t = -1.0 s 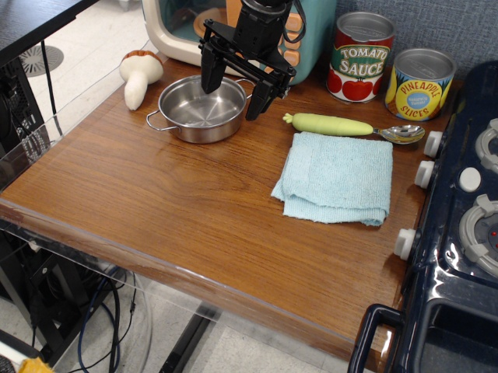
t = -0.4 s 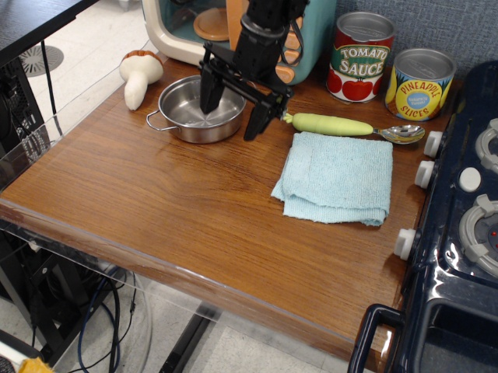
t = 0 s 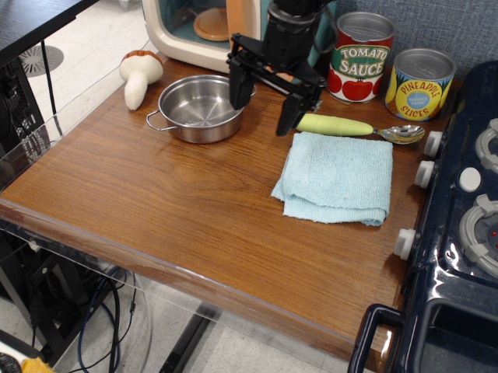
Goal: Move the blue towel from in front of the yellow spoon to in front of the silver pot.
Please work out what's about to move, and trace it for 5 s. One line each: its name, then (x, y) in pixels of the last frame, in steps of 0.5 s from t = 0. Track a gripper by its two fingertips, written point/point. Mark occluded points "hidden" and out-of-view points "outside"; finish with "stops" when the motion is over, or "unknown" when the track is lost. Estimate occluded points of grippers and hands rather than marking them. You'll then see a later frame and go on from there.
light blue towel: (336, 178) (336, 178) (336, 178) (337, 179) (335, 180) (303, 203) (268, 221) (226, 208) (174, 186) (158, 188) (141, 189)
black robot gripper: (237, 108)/(282, 134) (291, 114)/(336, 144) (313, 140)/(356, 169) (325, 164)/(365, 192) (321, 166)/(360, 194) (290, 186)/(327, 219) (257, 204)/(291, 239) (213, 191)/(250, 220) (159, 173)/(200, 193) (142, 164)/(185, 180) (124, 156)/(170, 167)

